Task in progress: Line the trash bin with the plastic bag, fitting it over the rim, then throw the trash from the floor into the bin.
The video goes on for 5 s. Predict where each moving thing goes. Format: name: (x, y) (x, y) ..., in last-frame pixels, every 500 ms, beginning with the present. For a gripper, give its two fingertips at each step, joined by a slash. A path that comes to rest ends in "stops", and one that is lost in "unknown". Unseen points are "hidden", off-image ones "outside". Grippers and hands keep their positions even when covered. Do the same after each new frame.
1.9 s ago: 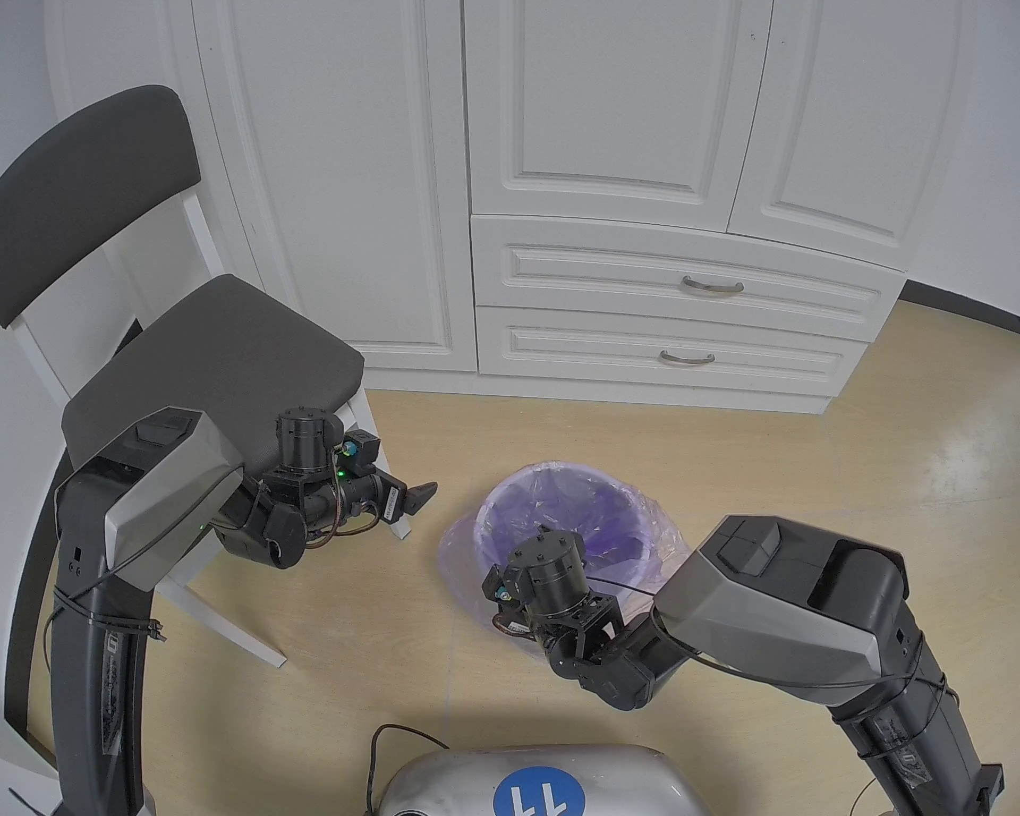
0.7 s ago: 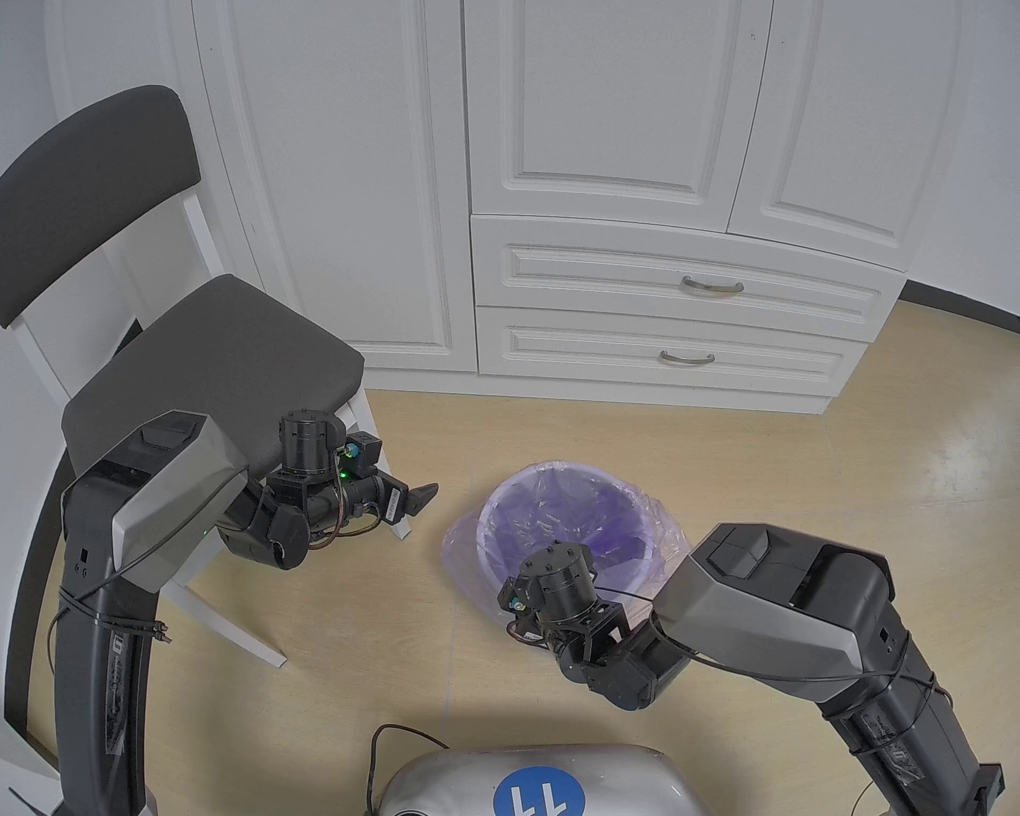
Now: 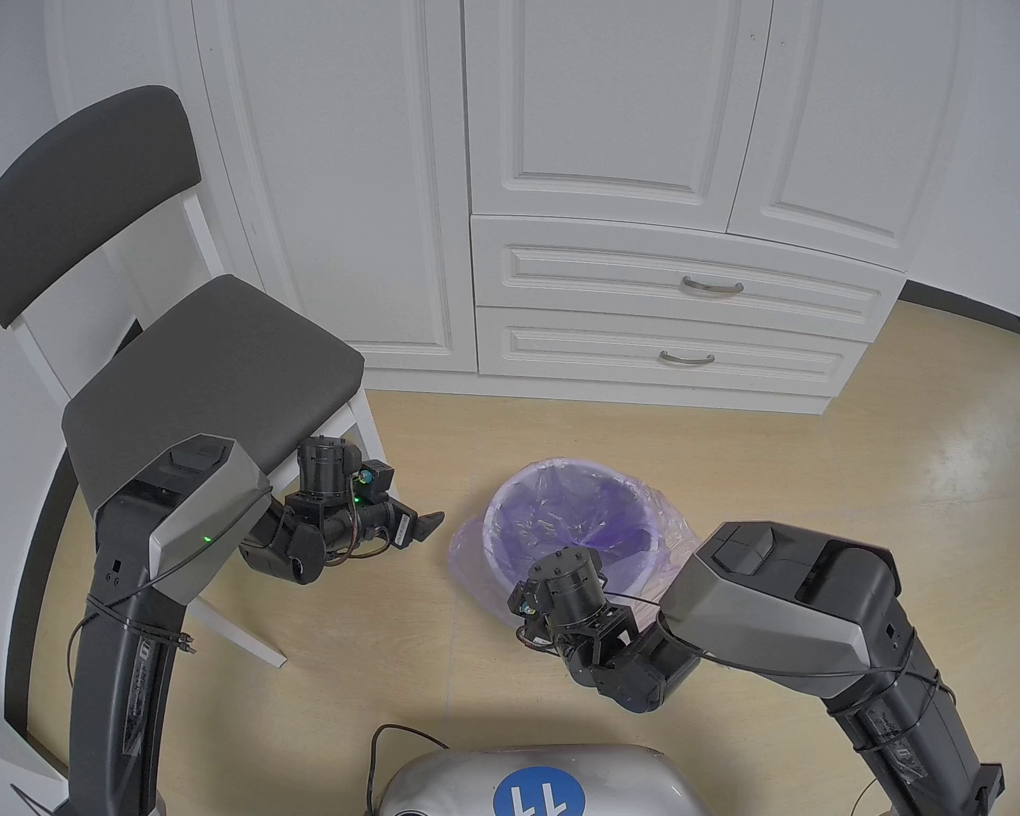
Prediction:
robot's left gripper: (386, 483)/(439, 513) (398, 517)/(448, 550) (405, 517)/(452, 554) (437, 536)/(483, 576) (406, 556)/(458, 594) (375, 553)/(432, 592) (369, 539)/(431, 578) (371, 542)/(435, 581) (356, 547)/(424, 585) (334, 579)/(405, 618) (337, 595)/(410, 633)
robot's right gripper: (532, 614)/(567, 551) (534, 610)/(576, 544) (612, 549)/(680, 493) (692, 511)/(756, 466) (681, 532)/(736, 490) (667, 531)/(720, 496) (663, 535)/(710, 502) (629, 565)/(675, 536) (651, 537)/(699, 510) (676, 496)/(726, 470) (666, 566)/(713, 538)

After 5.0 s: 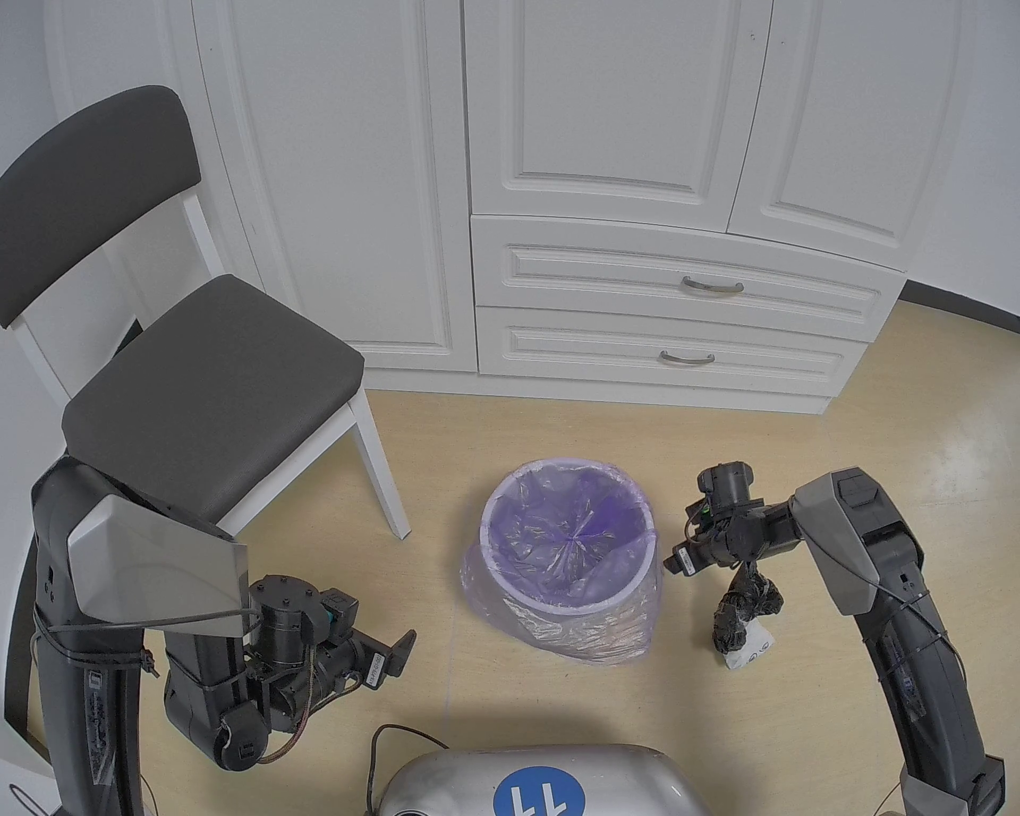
robot's left gripper: (336, 595)/(409, 633) (340, 598)/(414, 634) (336, 619)/(411, 654) (332, 611)/(409, 649) (315, 577)/(397, 617) (289, 545)/(375, 594) (278, 532)/(366, 582) (275, 527)/(363, 576) stops
robot's right gripper: (668, 561)/(715, 534) (645, 584)/(692, 558) (648, 571)/(696, 549) (691, 565)/(744, 539) (681, 466)/(747, 449) (562, 519)/(635, 484) (560, 528)/(619, 484) (568, 523)/(622, 481) (562, 519)/(609, 476) (547, 530)/(592, 485) (520, 539)/(563, 491)

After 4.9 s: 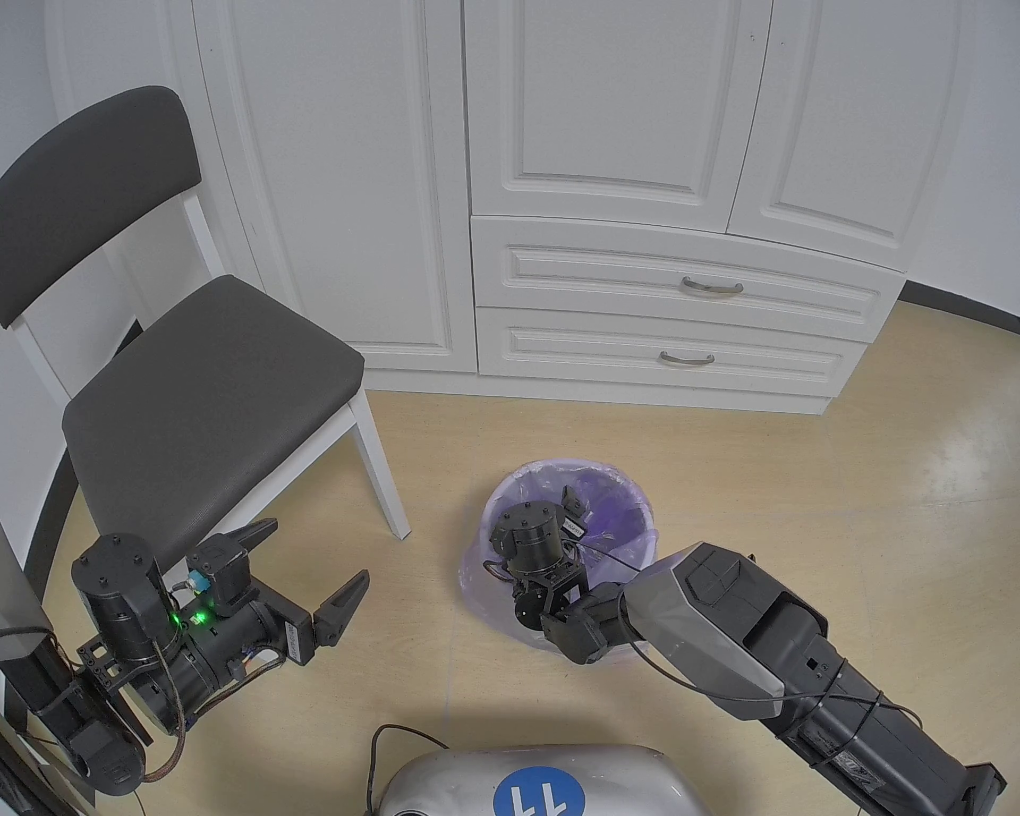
robot's left gripper: (274, 524)/(362, 573) (268, 517)/(357, 566) (259, 508)/(347, 557) (247, 498)/(335, 547) (246, 500)/(334, 549) (244, 503)/(331, 551) (236, 505)/(324, 555) (180, 463)/(271, 515) (151, 440)/(243, 486) (141, 436)/(233, 481) (139, 436)/(230, 482)
robot's right gripper: (523, 537)/(567, 490) (511, 541)/(555, 491) (507, 516)/(555, 465) (461, 532)/(508, 475) (454, 530)/(511, 480) (509, 544)/(582, 504) (632, 504)/(716, 478) (751, 458)/(833, 428) (777, 478)/(849, 455) (830, 509)/(894, 483) (816, 470)/(878, 463)

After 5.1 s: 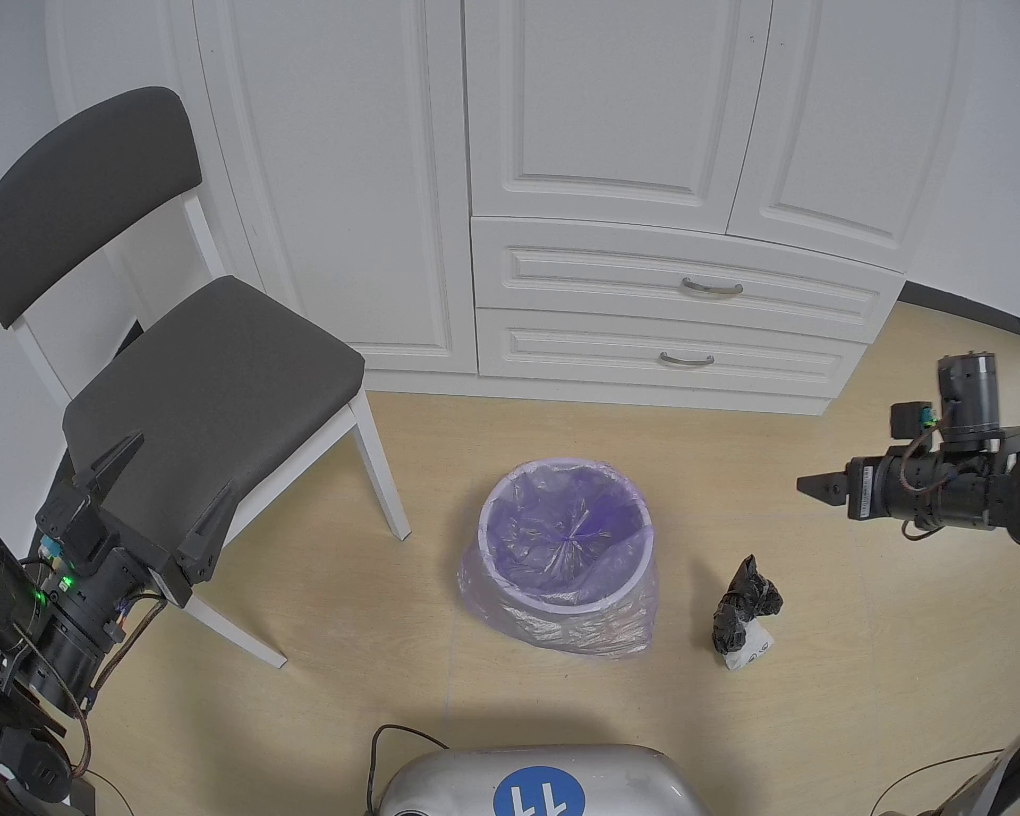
robot's left gripper: (139, 438)/(231, 483) (141, 441)/(232, 487) (149, 448)/(240, 494) (153, 451)/(243, 498) (136, 450)/(226, 500) (131, 450)/(221, 499) (122, 450)/(210, 498) (119, 453)/(206, 498) (125, 462)/(211, 507) (130, 466)/(216, 512) (134, 468)/(219, 514)
robot's right gripper: (802, 483)/(864, 478) (756, 553)/(809, 555) (731, 571)/(781, 577) (726, 583)/(775, 589) (722, 586)/(770, 594) (723, 585)/(771, 594) (723, 586)/(770, 595) (724, 573)/(770, 584) (723, 574)/(770, 581) (723, 598)/(771, 595) (741, 605)/(753, 604)

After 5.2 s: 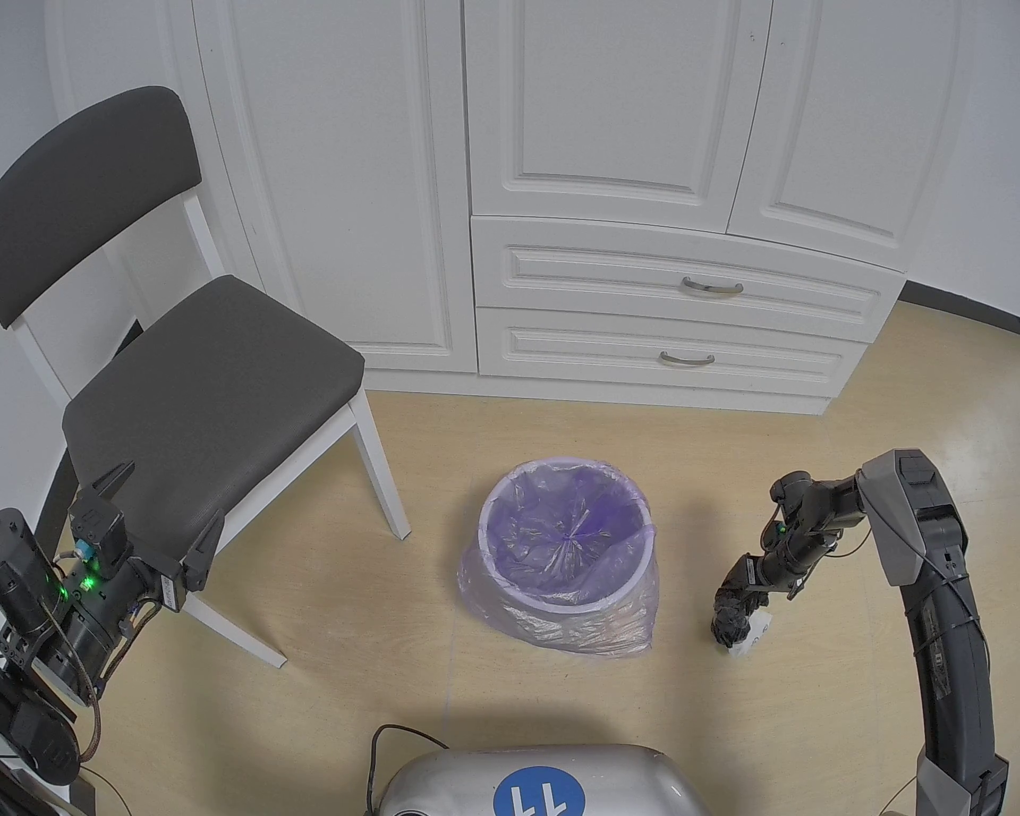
crumpled black wrapper with white label: (741, 607) (732, 548) (727, 474) (695, 419) (579, 456) (546, 515) (565, 546) (562, 557) (558, 562) (557, 553) (556, 540)
robot's left gripper: (130, 466)/(216, 513) (108, 447)/(196, 495) (83, 426)/(175, 475) (77, 421)/(169, 470) (58, 411)/(151, 458) (54, 412)/(146, 459) (55, 415)/(147, 462) (60, 420)/(152, 468) (63, 423)/(154, 472) (65, 426)/(156, 475) (70, 434)/(161, 484)
robot's right gripper: (745, 598)/(748, 599) (745, 532)/(747, 535) (778, 406)/(782, 409) (718, 392)/(722, 395) (591, 464)/(595, 467) (559, 515)/(562, 517) (583, 550)/(586, 551) (578, 559)/(581, 560) (571, 569)/(574, 571) (560, 569)/(563, 570) (566, 534)/(569, 536)

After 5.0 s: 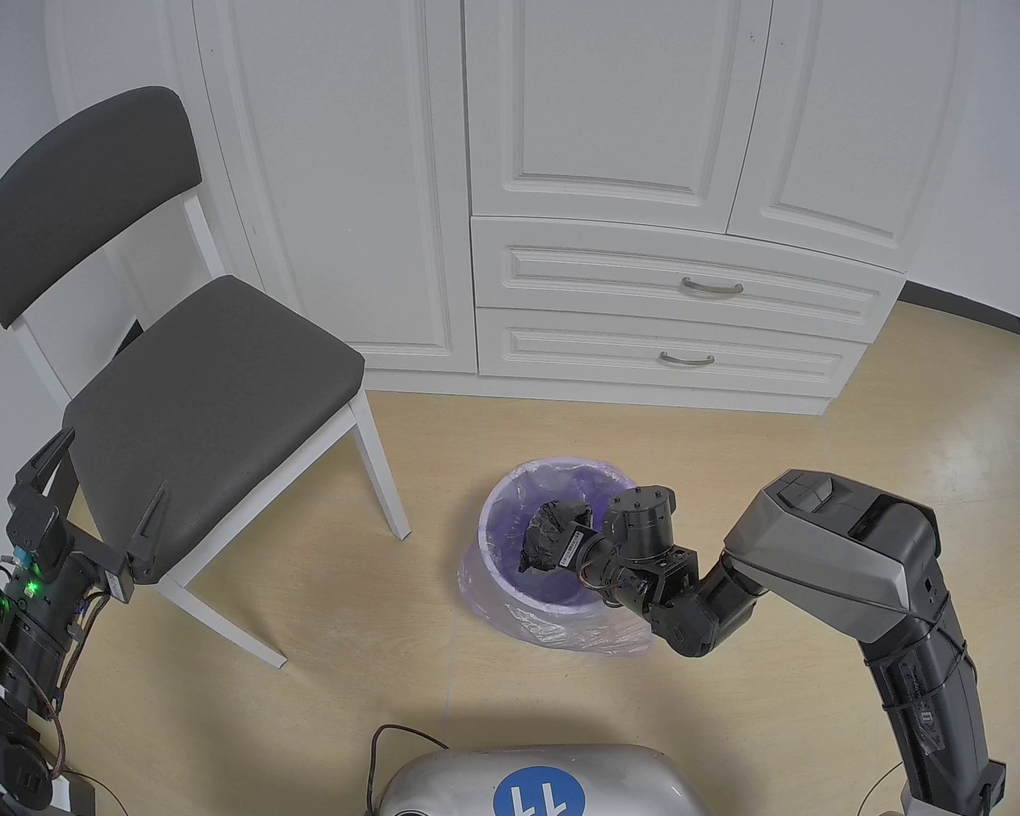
crumpled black wrapper with white label: (556, 540) (558, 548) (555, 556) (555, 562) (556, 568) stops
robot's left gripper: (70, 434)/(161, 484) (70, 434)/(161, 485) (70, 434)/(161, 485) (70, 435)/(161, 485) (70, 435)/(160, 484) (74, 440)/(164, 491) (87, 455)/(176, 510) (90, 454)/(180, 509) (56, 374)/(146, 407) outside/(26, 290) outside
robot's right gripper: (566, 534)/(569, 536) (566, 543)/(570, 544) (564, 551)/(567, 553) (536, 540)/(594, 562) (527, 523)/(588, 547) (522, 509)/(596, 519) (589, 478)/(669, 462) (662, 450)/(743, 427) (846, 305)/(920, 311) outside outside

